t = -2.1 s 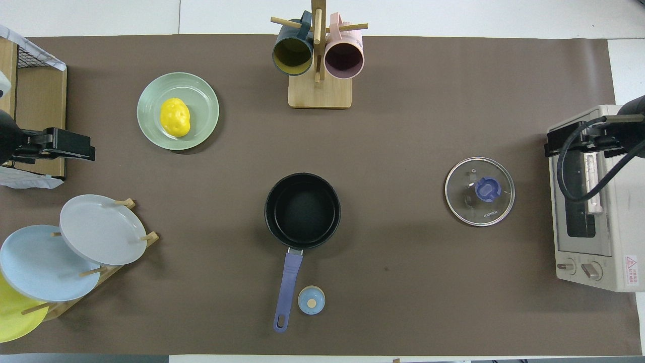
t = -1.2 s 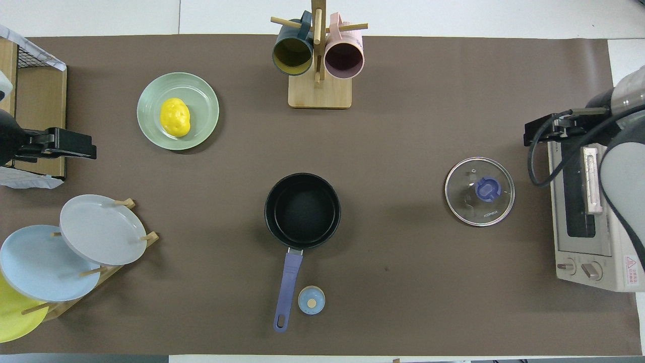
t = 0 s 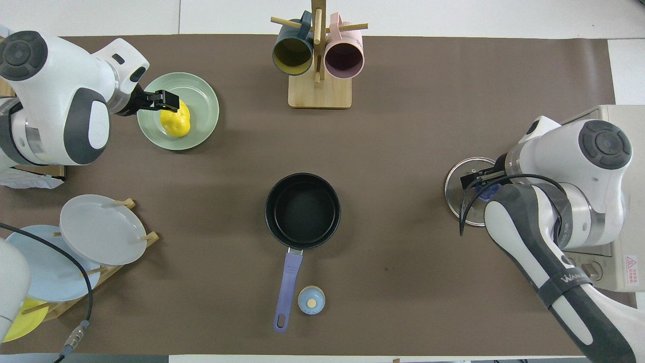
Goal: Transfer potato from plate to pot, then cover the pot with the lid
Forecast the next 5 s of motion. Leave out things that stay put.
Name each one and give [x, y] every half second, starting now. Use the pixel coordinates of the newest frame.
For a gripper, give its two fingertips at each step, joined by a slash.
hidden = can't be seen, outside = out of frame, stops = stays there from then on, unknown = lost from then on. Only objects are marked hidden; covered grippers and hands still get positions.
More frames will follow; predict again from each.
yellow potato: [175, 117] [175, 117] [175, 117] [172, 114] [166, 110] [214, 147] [262, 183] [306, 217] [307, 225] hidden hidden
glass lid with blue knob: [480, 192] [480, 192] [480, 192] [480, 192] [480, 192] [480, 191] [480, 189] [481, 187] [481, 171] [465, 168] [461, 162]
robot's left gripper: [173, 106]/[136, 109] [186, 111]/[151, 113] [190, 113]/[156, 116] [184, 114]/[160, 116] [175, 101]/[149, 105] [241, 146]/[211, 153] [309, 201]/[282, 206] [317, 209]/[292, 213] [319, 220]/[295, 223] stops
robot's right gripper: [502, 174]/[466, 183] [506, 181]/[471, 190] [506, 186]/[472, 195] [505, 190]/[471, 199] [502, 190]/[470, 198] [501, 188]/[471, 196] [496, 189]/[473, 195] [499, 185]/[475, 191] [502, 166]/[476, 173] [485, 164]/[458, 171] [482, 157]/[454, 164]

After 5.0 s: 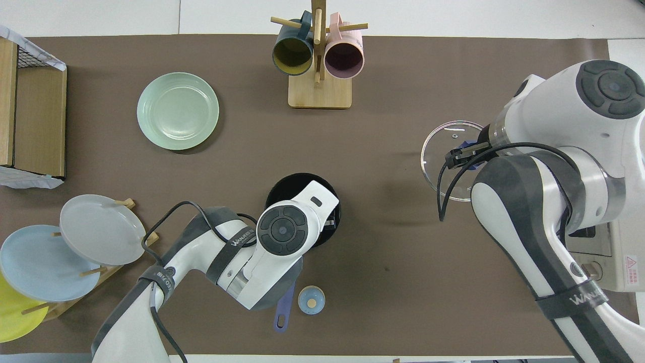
glass lid with blue knob: [461, 161] [449, 158] [423, 159] [393, 161] hidden [304, 198] [303, 200] [301, 203] [301, 207] stops
robot's left gripper: [320, 221]/[296, 224] [325, 219]/[290, 222] [283, 179]/[240, 186] [142, 153]/[88, 158] [58, 171]/[1, 171] [60, 179]/[2, 178] [76, 169]/[21, 168] [77, 160]/[21, 160] [74, 159]/[18, 160] [77, 155]/[22, 156] [88, 156]/[34, 157]
robot's right gripper: [482, 156]/[453, 163] [470, 154]/[442, 161] [450, 152]/[421, 158] [375, 166]/[344, 169] [329, 190]/[300, 194] [315, 198]/[287, 202] [314, 202]/[287, 206] [312, 206]/[284, 209] [312, 209]/[284, 211] stops

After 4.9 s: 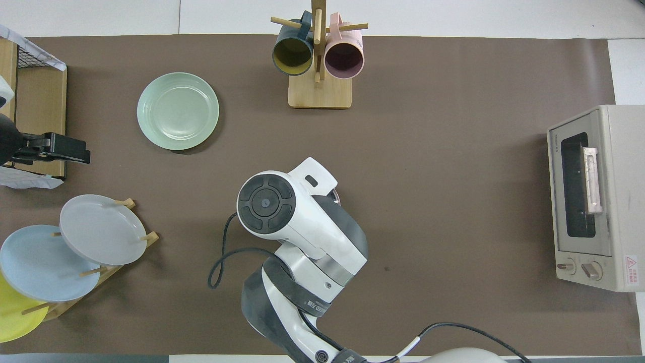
robot's left gripper: [84, 155]/[30, 157] [91, 164]/[38, 164] [91, 164]/[37, 165] [94, 165]/[40, 165] [94, 165]/[40, 165] [94, 165]/[40, 165] [94, 165]/[40, 165] [98, 165]/[44, 165] [97, 165]/[42, 165] stops
robot's right gripper: [314, 211]/[286, 212] [319, 211]/[279, 212] [333, 201]/[290, 202] [409, 164]/[362, 162] [503, 147]/[451, 145] [538, 149]/[485, 147] [567, 145]/[514, 146] [586, 151]/[531, 149] [583, 160]/[530, 161] [589, 161]/[536, 161] [589, 162]/[535, 162]

